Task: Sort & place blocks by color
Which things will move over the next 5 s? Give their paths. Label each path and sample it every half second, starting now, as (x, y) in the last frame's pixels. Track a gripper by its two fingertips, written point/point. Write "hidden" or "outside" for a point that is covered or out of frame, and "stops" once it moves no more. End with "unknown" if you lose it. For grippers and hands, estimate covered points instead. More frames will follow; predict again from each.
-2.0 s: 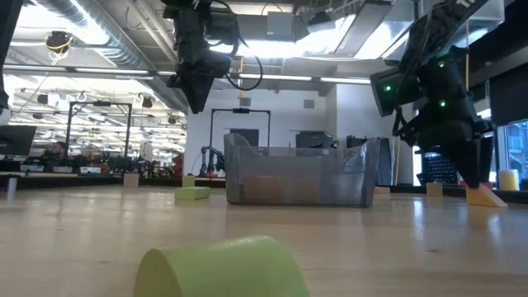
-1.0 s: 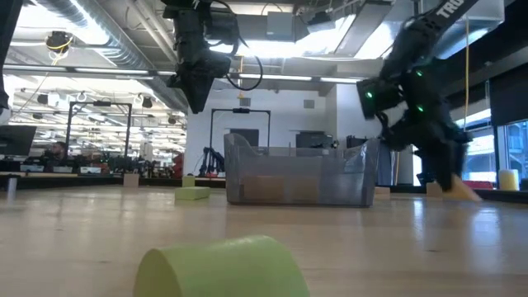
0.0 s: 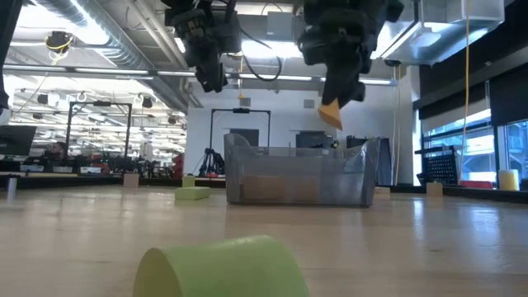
orange triangular block: (330, 114) (327, 149) (324, 173) (309, 189) stops
robot's left gripper: (220, 90)/(218, 84) (220, 91)/(218, 85) (217, 99)/(215, 95) (212, 105)/(212, 102) (202, 115)/(205, 114) (195, 118)/(199, 116) (188, 120)/(194, 119) (182, 113)/(191, 112) (183, 113)/(191, 112) (179, 112)/(188, 110) (160, 106)/(168, 105)
robot's right gripper: (326, 106)/(328, 115) (322, 140)/(325, 147) (317, 137)/(321, 147) (301, 103)/(305, 115) (318, 48)/(322, 58) (355, 18)/(357, 30) (393, 5)/(385, 23) (401, 38)/(395, 55) (402, 24)/(392, 42) stops

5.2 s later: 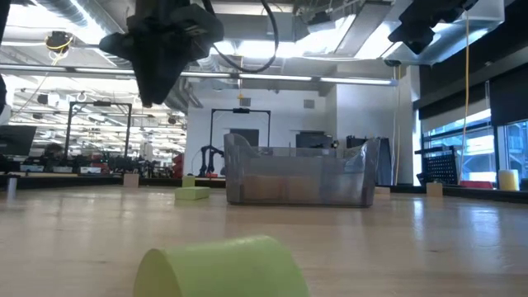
robot's left gripper: (149, 104)/(157, 103) (104, 94)/(121, 90) (16, 67)/(22, 56) outside outside outside outside outside outside (143, 48)/(146, 29) (246, 30)/(246, 11)

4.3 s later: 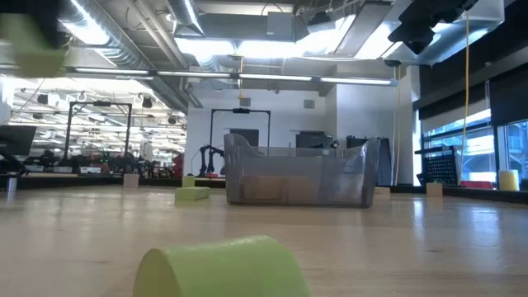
green block: (34, 47) hidden hidden hidden hidden hidden (285, 1) hidden hidden hidden hidden
robot's left gripper: (55, 67)/(61, 50) (211, 42)/(212, 23) (269, 5)/outside outside outside outside outside outside outside stops
robot's right gripper: (400, 21)/(390, 39) (399, 20)/(389, 38) outside/(371, 11) outside (308, 5)/(304, 7) outside outside outside outside outside outside

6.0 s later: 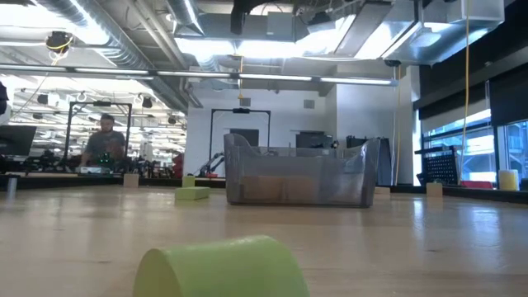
robot's left gripper: (290, 4)/outside (284, 21)/(289, 5) (284, 23)/(287, 9) (283, 23)/(284, 9) (281, 24)/(280, 11) (278, 24)/(277, 11) (278, 22)/(276, 9) (278, 25)/(277, 12) (278, 25)/(276, 13) (272, 37)/(271, 26) (238, 71)/(241, 60)

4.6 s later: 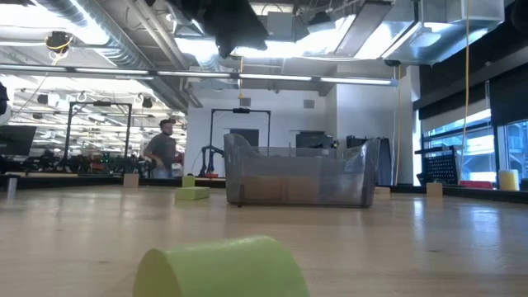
robot's left gripper: (268, 48)/(267, 37) (221, 77)/(227, 67) (183, 101)/(193, 96) stops
robot's right gripper: outside outside (442, 34)/(440, 40) (384, 78)/(395, 78) (356, 116)/(367, 118) (342, 159)/(352, 161) (344, 169)/(353, 170) (346, 169)/(353, 170) (345, 177)/(357, 177) (343, 187)/(354, 186) (336, 186)/(346, 186)

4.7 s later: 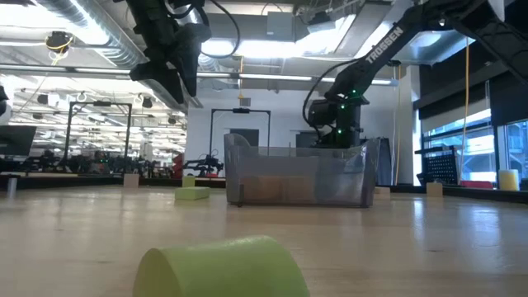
small orange block: hidden hidden hidden (345, 152) (341, 143) (345, 151) (349, 159) (349, 167) (339, 184) (336, 189) (336, 189)
translucent grey bin: (300, 173) (300, 173) (300, 173) (300, 173) (302, 173) (304, 174) (306, 174) (311, 174) stops
robot's right gripper: (340, 187)/(351, 186) (334, 186)/(343, 185) (336, 186)/(342, 185) (343, 155)/(347, 156) (329, 117)/(330, 122) (342, 136)/(340, 141) (345, 161)/(343, 164) (350, 170)/(347, 172) (339, 172)/(335, 174) (331, 147)/(327, 152) (323, 72)/(320, 83)

